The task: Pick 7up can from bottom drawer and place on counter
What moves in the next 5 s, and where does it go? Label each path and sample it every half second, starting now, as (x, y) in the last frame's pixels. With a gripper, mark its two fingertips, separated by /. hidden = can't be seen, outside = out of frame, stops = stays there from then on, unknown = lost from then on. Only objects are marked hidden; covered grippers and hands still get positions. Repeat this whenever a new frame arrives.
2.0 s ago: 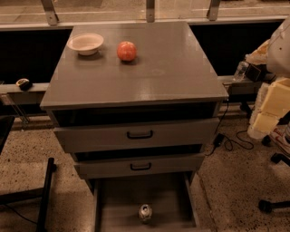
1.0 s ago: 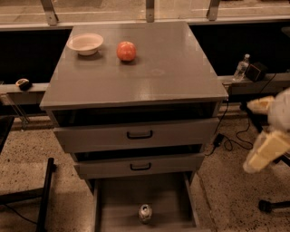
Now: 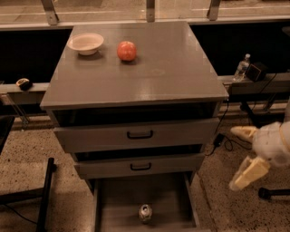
robot gripper: (231, 130)/(232, 187) (211, 143)/(213, 201) (203, 147)/(209, 207) (191, 161)/(197, 219) (181, 172)/(191, 229) (176, 177)/(186, 230) (170, 183)/(177, 230) (164, 185)/(172, 230) (160, 179)/(162, 223) (156, 180)/(151, 221) (155, 184)/(150, 224)

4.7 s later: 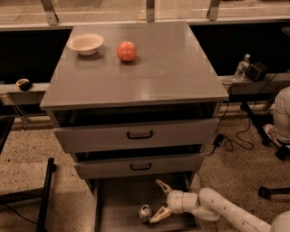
7up can: (145, 214) (145, 214) (145, 214) (145, 214) (145, 213) (145, 213) (150, 204) (156, 196) (157, 197) (159, 193) (165, 187)
robot gripper: (156, 180)/(151, 222) (154, 185)/(150, 226) (150, 191)/(148, 227) (146, 196)/(145, 225) (143, 201)/(142, 218) (142, 202)/(141, 218) (148, 193)/(147, 211) (154, 185)/(153, 205) (153, 187)/(154, 208) (155, 183)/(156, 203) (162, 175)/(164, 196)

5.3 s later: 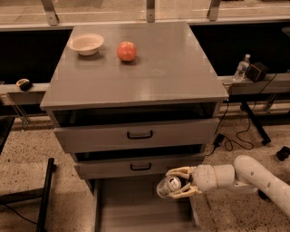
7up can: (169, 187) (168, 179) (167, 172) (167, 169) (160, 153) (150, 132) (140, 111) (128, 102) (121, 88) (124, 72) (137, 68)
robot gripper: (166, 174)/(169, 195) (164, 167)/(169, 189) (162, 160)/(169, 184) (161, 157)/(169, 181) (155, 140)/(162, 164) (145, 117)/(153, 139) (135, 94)/(143, 114) (122, 84)/(132, 106) (114, 68)/(125, 92) (115, 53)/(125, 74) (128, 52)/(133, 67)

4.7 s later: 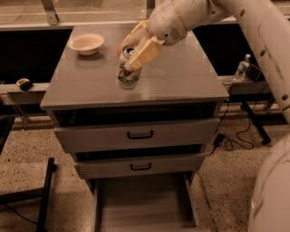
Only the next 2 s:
7up can: (130, 67) (141, 69) (145, 72) stops
robot gripper: (120, 49)/(128, 68) (132, 53)/(135, 67) (136, 56)/(138, 69) (138, 57)/(138, 70) (140, 53)/(138, 69)

